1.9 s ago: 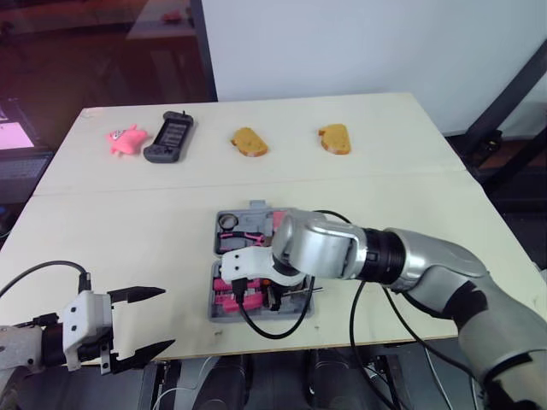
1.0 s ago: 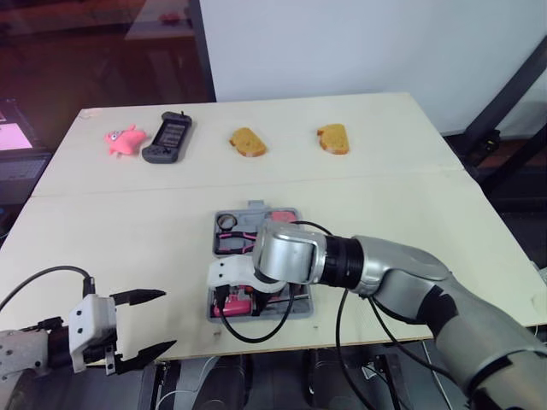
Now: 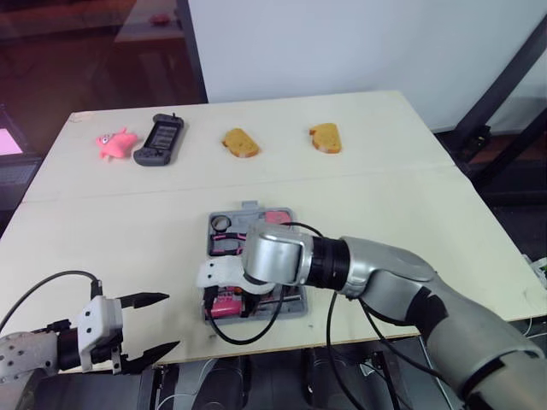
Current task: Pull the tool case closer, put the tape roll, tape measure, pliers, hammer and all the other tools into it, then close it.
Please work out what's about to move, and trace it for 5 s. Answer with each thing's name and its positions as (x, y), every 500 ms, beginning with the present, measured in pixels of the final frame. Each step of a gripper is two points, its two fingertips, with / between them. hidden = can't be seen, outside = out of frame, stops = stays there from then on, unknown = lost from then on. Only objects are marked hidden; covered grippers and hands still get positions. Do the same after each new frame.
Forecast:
left gripper: (169, 296)/(180, 342) (169, 296)/(179, 342) (168, 298)/(178, 343) (167, 299)/(177, 344) (166, 300)/(176, 345) (165, 293)/(173, 338) (165, 288)/(172, 334) (165, 287)/(172, 334) (168, 285)/(174, 328) (179, 278)/(182, 301) (191, 271)/(190, 273)
right gripper: (244, 317)/(248, 300) (244, 315)/(248, 298) (245, 318)/(249, 300) (241, 315)/(248, 294) (236, 312)/(245, 285) (239, 296)/(240, 265) (241, 293)/(238, 268) (240, 304)/(239, 291) (246, 308)/(247, 304) (282, 283)/(283, 280) (319, 258)/(320, 255)

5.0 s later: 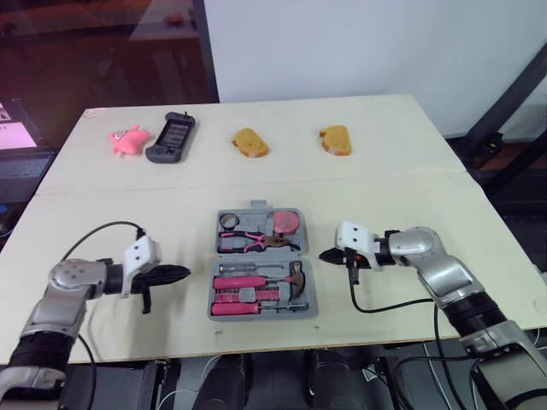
pink-handled bit screwdriver: (254, 308) (256, 313) (258, 317) (260, 321) (259, 328) (259, 334) (259, 338) stops
grey plastic tool case: (262, 264) (264, 267) (266, 270) (268, 273) (267, 279) (267, 284) (267, 287) (267, 287) (266, 286) (263, 285) (261, 285)
left gripper: (191, 271)/(190, 273) (203, 269)/(201, 272) (215, 268)/(213, 270) (227, 266)/(224, 269) (212, 273)/(210, 275) (198, 279)/(197, 282) (211, 295)/(210, 298) (248, 316)/(247, 319) (257, 321)/(256, 324) (258, 322)/(258, 325) (242, 306)/(241, 310)
right gripper: (319, 258)/(320, 255) (314, 261)/(315, 258) (309, 263)/(310, 261) (304, 266)/(305, 263) (311, 266)/(312, 263) (317, 266)/(318, 263) (318, 263)/(324, 253) (309, 248)/(318, 238) (296, 230)/(302, 235) (286, 219)/(292, 228) (281, 215)/(288, 223)

